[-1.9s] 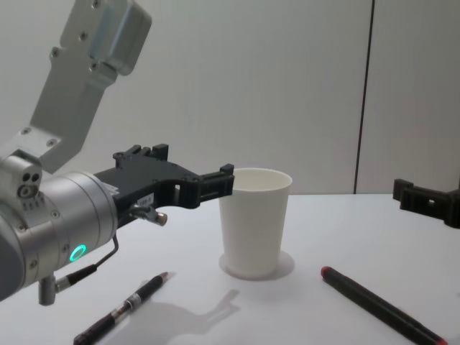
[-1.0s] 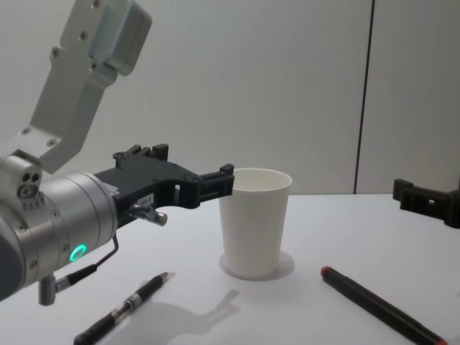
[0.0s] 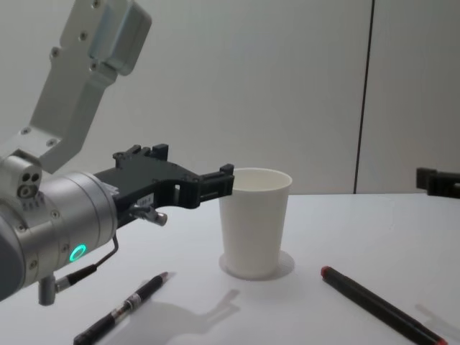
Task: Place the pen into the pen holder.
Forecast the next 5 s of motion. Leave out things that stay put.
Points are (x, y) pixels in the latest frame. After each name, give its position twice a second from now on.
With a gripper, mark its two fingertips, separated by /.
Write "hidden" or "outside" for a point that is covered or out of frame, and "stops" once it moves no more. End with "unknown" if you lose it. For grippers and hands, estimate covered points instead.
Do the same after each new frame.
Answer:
black marker with red ends: (385, 308) (385, 308) (385, 308) (385, 308) (385, 308) (385, 308) (384, 308) (381, 306) (378, 305) (379, 295) (382, 263)
right gripper: (422, 178)/(459, 168) (403, 202)/(455, 193) (386, 226)/(446, 218) (367, 252)/(428, 243) (349, 285)/(410, 272) (354, 299)/(406, 286) (358, 310)/(402, 297) (361, 307)/(394, 296) (364, 304)/(386, 296) (368, 293)/(384, 286) (373, 259)/(388, 251)

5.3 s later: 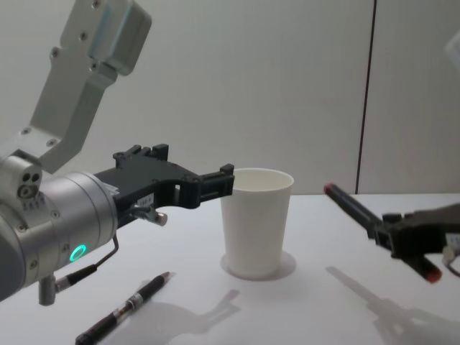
black marker with red ends: (382, 233) (372, 172) (352, 113) (321, 70) (281, 67) (255, 87) (239, 139) (236, 202) (238, 208) stops
right gripper: (373, 229)/(388, 221) (364, 171)/(380, 162) (346, 114)/(363, 104) (318, 74)/(335, 63) (281, 74)/(298, 63) (255, 94)/(271, 84) (233, 108)/(253, 98) (218, 112)/(252, 96) (211, 111)/(260, 88) (238, 97)/(293, 75) (305, 94)/(367, 75)

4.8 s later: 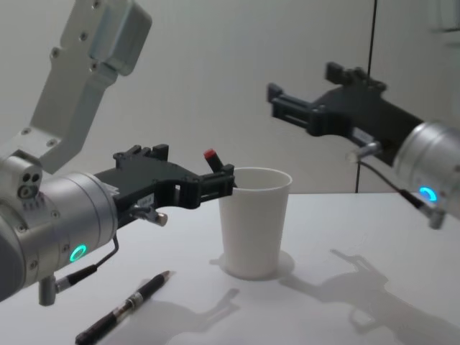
left gripper: (162, 151)/(227, 171) (162, 151)/(227, 171) (162, 151)/(227, 171) (161, 152)/(227, 172) (156, 159)/(221, 180) (144, 181)/(207, 201) (129, 210)/(191, 226) (114, 239)/(175, 250) (109, 252)/(172, 267) (111, 263)/(173, 279) (119, 271)/(169, 283)
right gripper: (272, 92)/(331, 71) (353, 98)/(421, 80) (412, 111)/(459, 95) (431, 117)/(459, 101) (438, 120)/(459, 104) stops

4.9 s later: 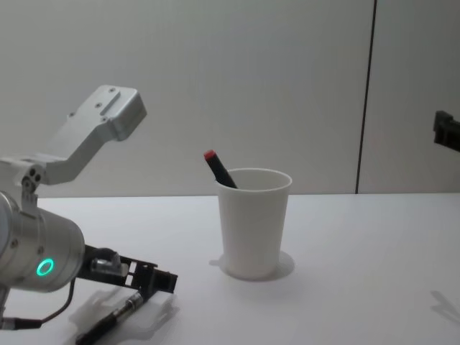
black ballpoint pen: (119, 311) (119, 311) (119, 311) (115, 291) (119, 242) (125, 188) (138, 132) (153, 92) (170, 82) (189, 81) (206, 81)
left gripper: (116, 270)/(171, 283) (135, 280)/(158, 285) (143, 283)/(154, 286) (139, 261)/(148, 265) (140, 210)/(148, 214) (142, 154)/(150, 158) (148, 95)/(157, 99) (158, 52)/(168, 56) (176, 39)/(187, 44) (197, 37)/(208, 43) (217, 35)/(229, 41)
right gripper: (441, 121)/(459, 105) (441, 121)/(459, 105) (441, 121)/(459, 105) (441, 121)/(459, 105) (441, 121)/(459, 105) (441, 121)/(459, 105) (441, 121)/(459, 105) (441, 121)/(459, 105) (437, 122)/(459, 106) (432, 123)/(459, 109) (425, 125)/(459, 112)

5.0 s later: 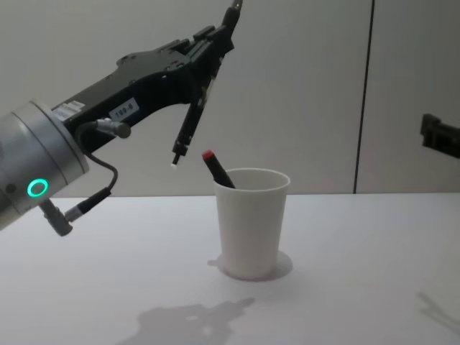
right gripper: (428, 124)/(459, 111) (393, 136)/(459, 126) (351, 145)/(408, 134) (304, 152)/(352, 139) (269, 156)/(310, 144) (248, 147)/(285, 140) (229, 139)/(263, 136) (211, 132)/(241, 132) (197, 130)/(225, 131) (189, 129)/(216, 130) (184, 127)/(212, 129)

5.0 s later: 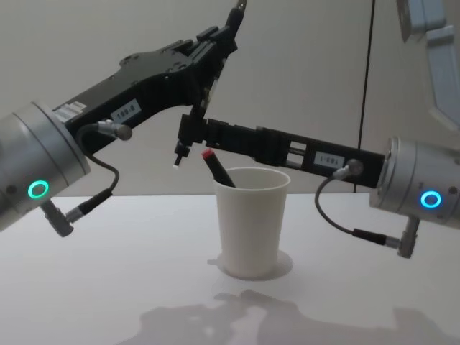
black ballpoint pen: (209, 82) (209, 82) (209, 82) (210, 82) (211, 82) (212, 82) (213, 82) (213, 82) (213, 82) (215, 81) (224, 76)
left gripper: (220, 36)/(231, 42) (220, 36)/(231, 42) (220, 36)/(231, 42) (220, 36)/(231, 42) (220, 36)/(231, 42) (220, 36)/(231, 42) (218, 36)/(233, 41) (209, 36)/(245, 40) (197, 37)/(257, 40) stops
right gripper: (184, 127)/(211, 129) (183, 128)/(210, 130) (184, 128)/(209, 130) (188, 128)/(205, 130) (193, 129)/(204, 130) (196, 130)/(203, 130) (196, 130)/(203, 130) (196, 130)/(203, 130) (196, 130)/(203, 130) (199, 129)/(205, 129) (208, 124)/(215, 124)

